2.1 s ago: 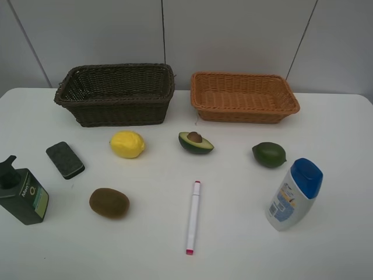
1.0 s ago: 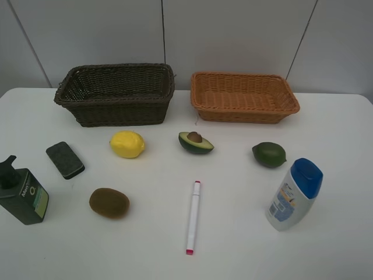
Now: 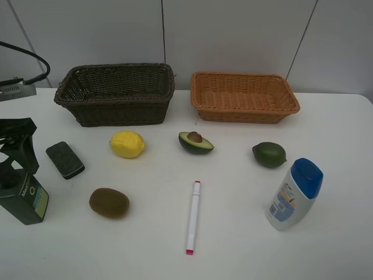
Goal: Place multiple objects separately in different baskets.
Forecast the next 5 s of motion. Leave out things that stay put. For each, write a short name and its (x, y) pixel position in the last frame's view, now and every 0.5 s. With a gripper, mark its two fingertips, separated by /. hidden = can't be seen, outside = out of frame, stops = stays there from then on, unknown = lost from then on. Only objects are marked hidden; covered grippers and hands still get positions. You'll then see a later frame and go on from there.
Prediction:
dark green pump bottle: (21, 193) (22, 193) (22, 192) (25, 192) (21, 184) (28, 117) (59, 58) (87, 72) (114, 96) stops
left gripper: (34, 174)/(0, 177) (46, 179)/(0, 182) (57, 184)/(0, 187) (54, 186)/(11, 187) (37, 176)/(3, 177) (38, 108)/(14, 109) (69, 47)/(45, 49) (91, 59)/(70, 61) (95, 57)/(59, 61) (76, 87)/(31, 95) (66, 146)/(19, 159)

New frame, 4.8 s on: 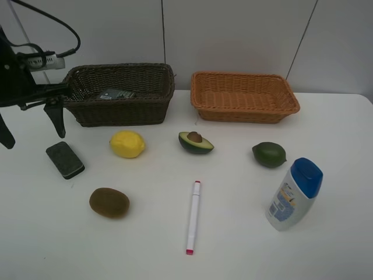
black and blue eraser: (65, 160) (65, 160) (65, 160) (65, 160) (64, 164) (53, 80) (78, 66) (87, 92) (87, 96) stops
left gripper: (63, 138)/(10, 148) (70, 157)/(30, 174) (83, 154)/(47, 172) (83, 158)/(55, 172) (78, 163)/(53, 174) (69, 77)/(43, 87) (92, 65)/(68, 71) (100, 60)/(67, 66) (101, 59)/(65, 69) (93, 91)/(67, 108) (83, 126)/(70, 149)

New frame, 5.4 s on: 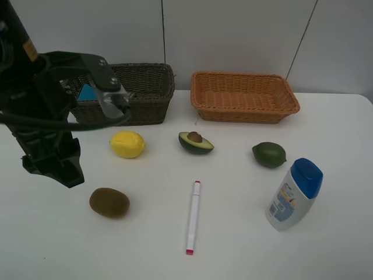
brown kiwi: (110, 203) (110, 203) (110, 203) (108, 201) (137, 149) (191, 79) (220, 78) (224, 83) (228, 87) stops
left gripper: (75, 156)/(73, 186) (96, 179)/(92, 208) (108, 191)/(101, 221) (110, 191)/(103, 225) (136, 141)/(144, 168) (183, 74)/(209, 87) (204, 72)/(228, 83) (184, 63)/(212, 79) (165, 54)/(197, 74) (135, 99)/(144, 120) (120, 131)/(117, 153)

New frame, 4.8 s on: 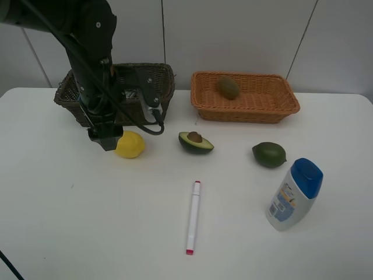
yellow lemon: (127, 144) (127, 144) (126, 141) (128, 145) (148, 125) (188, 92) (224, 97) (219, 98) stops
left gripper: (115, 128)/(110, 150) (127, 134)/(128, 157) (124, 134)/(131, 159) (124, 138)/(137, 161) (141, 118)/(163, 138) (181, 85)/(202, 100) (219, 87)/(232, 98) (172, 57)/(208, 68) (134, 60)/(172, 72) (5, 72)/(38, 81) outside

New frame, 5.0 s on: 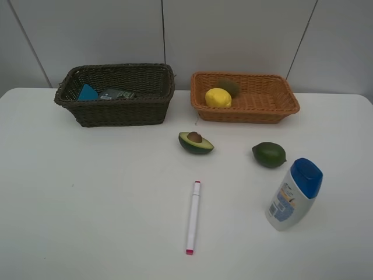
right gripper: outside outside outside outside outside (340, 152)/(372, 146) (315, 145)/(367, 137) (295, 156)/(344, 144) (287, 176)/(335, 165) (290, 217)/(337, 203) (282, 204)/(326, 191)

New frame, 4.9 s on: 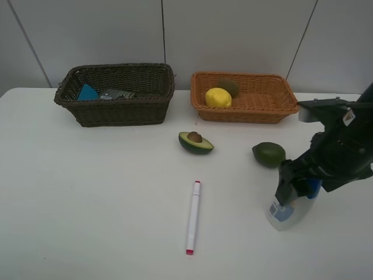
white shampoo bottle with blue cap: (294, 194) (296, 196) (298, 198) (288, 181) (232, 84) (172, 55) (149, 84) (146, 93) stops
right gripper: (281, 204)/(326, 191) (284, 204)/(323, 190) (288, 204)/(320, 190) (280, 183)/(306, 169) (227, 83)/(252, 72) (168, 53)/(187, 48) (145, 51)/(176, 52) (174, 26)/(213, 26) (230, 80)/(268, 69) (259, 146)/(290, 127) (255, 152)/(282, 136)

